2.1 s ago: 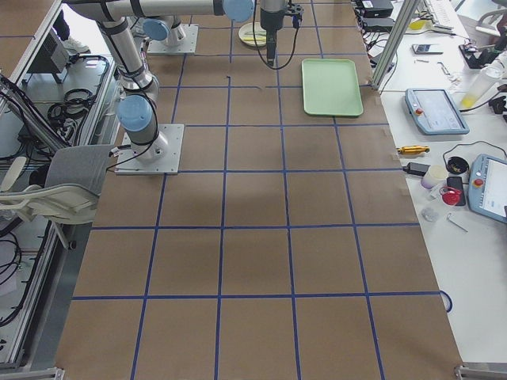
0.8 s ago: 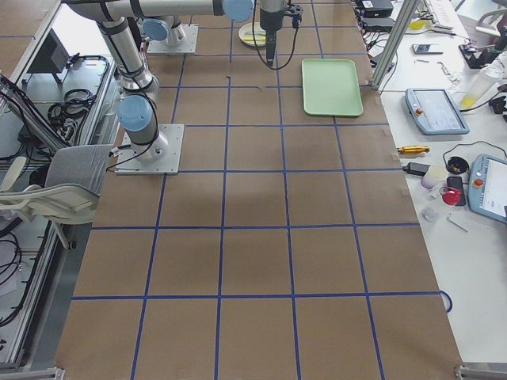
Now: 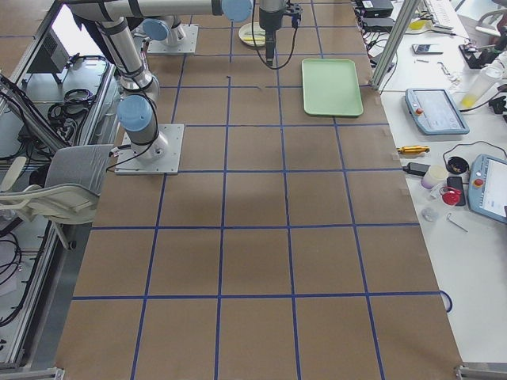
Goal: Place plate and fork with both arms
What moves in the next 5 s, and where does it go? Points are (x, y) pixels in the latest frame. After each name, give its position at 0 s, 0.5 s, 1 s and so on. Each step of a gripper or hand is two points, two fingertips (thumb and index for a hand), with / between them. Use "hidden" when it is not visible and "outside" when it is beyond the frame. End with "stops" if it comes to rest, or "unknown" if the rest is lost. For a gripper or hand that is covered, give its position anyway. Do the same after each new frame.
white round plate: (255, 35) (255, 35) (255, 35) (255, 35) (255, 35) (255, 35) (257, 36) (260, 36) (263, 37) (279, 42) (294, 47)
yellow plastic fork: (255, 37) (255, 37) (255, 37) (255, 37) (255, 37) (255, 37) (257, 38) (260, 39) (263, 40) (279, 45) (294, 50)
pale green spoon: (256, 32) (256, 32) (256, 32) (256, 32) (256, 32) (256, 32) (258, 33) (261, 35) (264, 36) (280, 40) (295, 45)
robot's left gripper: outside/(262, 5) outside/(263, 4) outside/(263, 5) (265, 0)/(266, 10) (261, 14)/(261, 22) (257, 22)/(258, 28) (257, 25)/(257, 28) (257, 26)/(257, 27) (261, 27)/(261, 27) (271, 26)/(271, 27) (286, 33)/(286, 33)

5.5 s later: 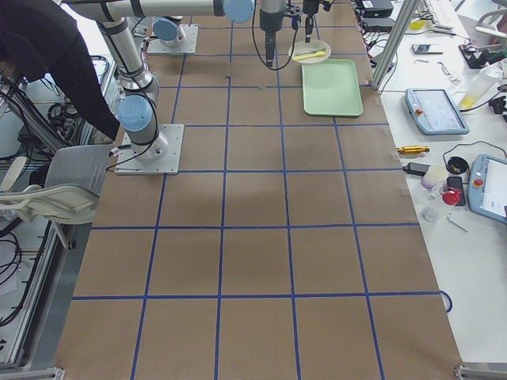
white round plate: (310, 51) (318, 63) (327, 74) (331, 81) stops
yellow plastic fork: (310, 55) (318, 67) (327, 78) (331, 85) stops
pale green spoon: (311, 50) (320, 61) (328, 73) (332, 79) stops
person's hand: outside outside outside outside outside outside outside (4, 50)/(6, 57) (8, 49)/(11, 56) (12, 49)/(17, 55) (14, 48)/(19, 55)
robot's left gripper: (307, 43)/(307, 43) (322, 53)/(322, 53) (327, 64)/(327, 64) (326, 70)/(326, 71) (325, 67)/(326, 70) (313, 38)/(317, 44) (287, 5)/(289, 14) outside outside stops
robot's right gripper: (270, 52)/(269, 67) (269, 54)/(268, 68) (268, 54)/(267, 69) (268, 54)/(267, 69) (268, 54)/(267, 69) (268, 54)/(267, 69) (268, 54)/(267, 69) (268, 54)/(267, 69) (269, 54)/(268, 68) (284, 58)/(286, 72) (319, 67)/(323, 80)

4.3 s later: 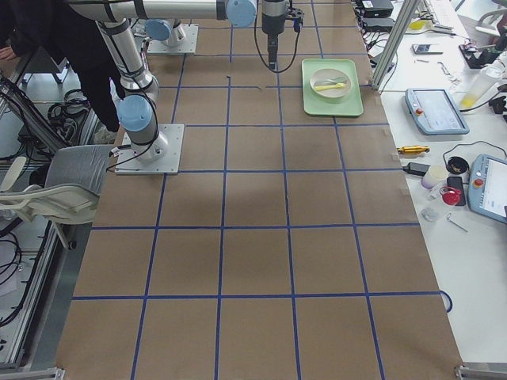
yellow plastic fork: (330, 86) (330, 86) (330, 86) (330, 86) (330, 86) (330, 86) (330, 85) (331, 85) (332, 91) (333, 98) (331, 105)
robot's right gripper: (273, 55)/(273, 69) (304, 63)/(307, 76) (327, 71)/(331, 84) (326, 78)/(328, 91) (323, 84)/(325, 93) (321, 84)/(323, 92) (321, 87)/(322, 91) (321, 87)/(322, 90) (326, 81)/(326, 85) (323, 98)/(324, 101) (321, 107)/(321, 111)

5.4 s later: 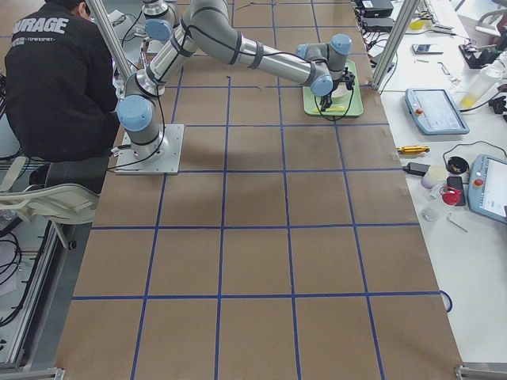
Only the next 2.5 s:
robot's right gripper: (321, 106)/(322, 111) (319, 89)/(321, 103) (295, 61)/(297, 75) (270, 51)/(271, 67) (265, 53)/(266, 68) (265, 52)/(266, 67)

